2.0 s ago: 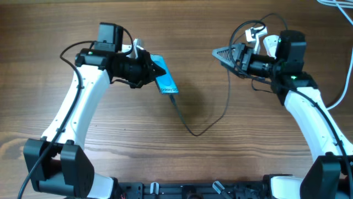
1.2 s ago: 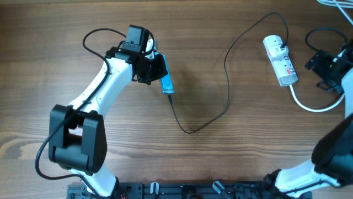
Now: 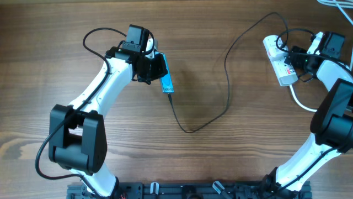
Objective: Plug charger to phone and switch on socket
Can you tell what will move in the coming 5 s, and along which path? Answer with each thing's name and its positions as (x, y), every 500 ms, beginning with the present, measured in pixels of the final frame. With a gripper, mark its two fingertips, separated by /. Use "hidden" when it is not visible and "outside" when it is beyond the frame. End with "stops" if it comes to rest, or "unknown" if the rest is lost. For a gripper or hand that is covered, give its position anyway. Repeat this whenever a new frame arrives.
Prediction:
Galaxy phone with turquoise screen: (165, 73) (165, 73) (168, 70) (174, 65) (179, 60) (177, 53) (173, 49) (183, 62) (189, 74) (188, 81) (185, 84)
black charger cable: (228, 84) (228, 84) (228, 84) (229, 83) (229, 83) (227, 78) (229, 77) (241, 80) (247, 84) (247, 87) (246, 87)
robot's left gripper: (166, 72)/(167, 72) (166, 72)/(167, 72) (166, 72)/(167, 72) (185, 60)/(185, 60) (184, 59)/(184, 59) (181, 55)/(181, 55) (181, 46)/(180, 43) (145, 61)/(156, 44) (122, 75)/(141, 60) stops
robot's right gripper: (288, 56)/(311, 64) (286, 57)/(308, 67) (282, 62)/(302, 74) (204, 70)/(211, 66) (176, 70)/(182, 69) (176, 70)/(179, 71) (171, 61)/(171, 61) (193, 70)/(194, 70) (189, 84)/(190, 84) (190, 88)/(191, 88) (187, 92)/(193, 93)

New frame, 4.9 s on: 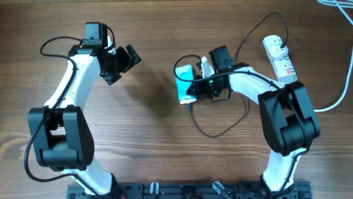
robot's left gripper: (122, 75)/(141, 60) (122, 75)/(141, 60) (122, 75)/(141, 60) (107, 55)/(131, 45) (120, 107)/(141, 103) (119, 119)/(141, 117) (103, 104)/(133, 110) (94, 104)/(124, 107) stops
robot's right gripper: (187, 92)/(192, 93) (188, 71)/(207, 77) (201, 61)/(223, 67) (201, 61)/(223, 67) (201, 61)/(223, 67) (201, 61)/(223, 67) (201, 61)/(223, 67) (201, 61)/(223, 67) (201, 61)/(223, 67) (223, 53)/(251, 56) (243, 101)/(268, 103)

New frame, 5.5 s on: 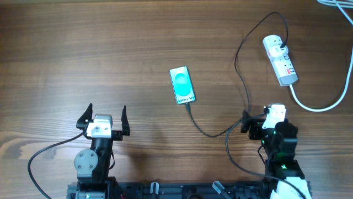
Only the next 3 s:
robot's right gripper: (244, 112)/(270, 113) (252, 105)/(279, 105) (257, 101)/(287, 100) stops

